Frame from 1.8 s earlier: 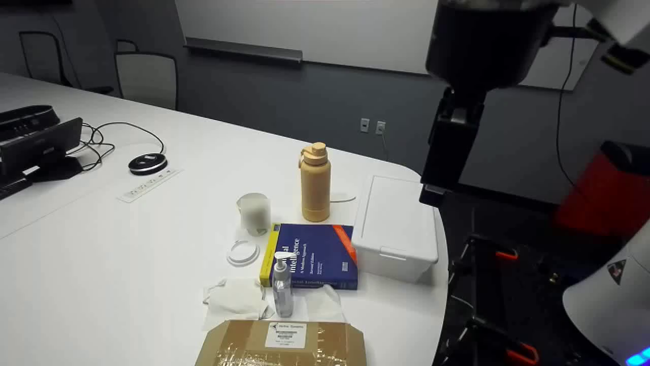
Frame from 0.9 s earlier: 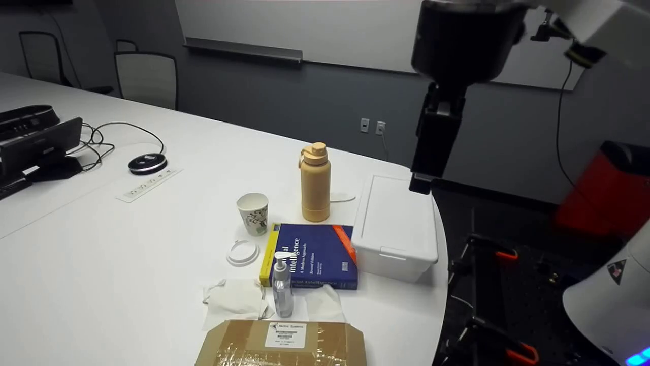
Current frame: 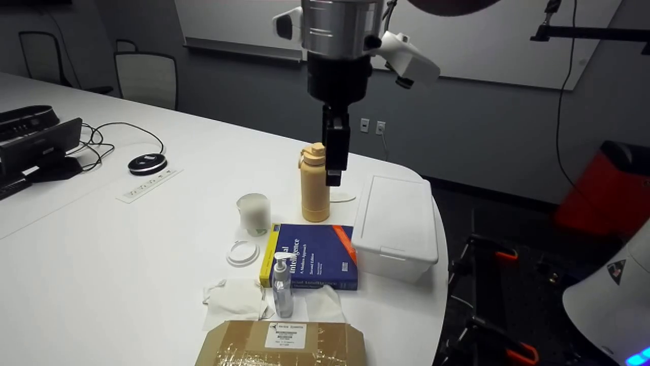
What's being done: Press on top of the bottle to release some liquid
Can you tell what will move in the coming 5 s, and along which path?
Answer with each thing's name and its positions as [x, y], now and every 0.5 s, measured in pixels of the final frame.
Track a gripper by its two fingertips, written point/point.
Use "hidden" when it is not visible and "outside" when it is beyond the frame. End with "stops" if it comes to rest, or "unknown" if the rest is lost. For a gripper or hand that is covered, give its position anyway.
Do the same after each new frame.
gripper: [329, 152]/[331, 182] [307, 179]/[309, 190] [296, 202]/[296, 202] [288, 216]/[288, 216] [278, 229]/[278, 229] [274, 242]/[274, 242] [275, 246]/[275, 247] [279, 252]/[279, 253] stops

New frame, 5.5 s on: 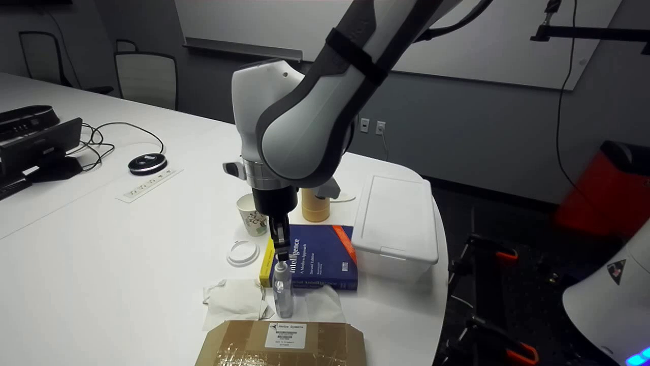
gripper: [283, 257]/[283, 258] [283, 258]/[283, 258] [284, 258]/[284, 258] [283, 257]/[283, 257] [283, 255]/[283, 255] [276, 246]/[276, 247] [273, 223]/[273, 223] [276, 192]/[276, 192] [281, 175]/[282, 182] [286, 167]/[289, 188] [286, 165]/[292, 191]

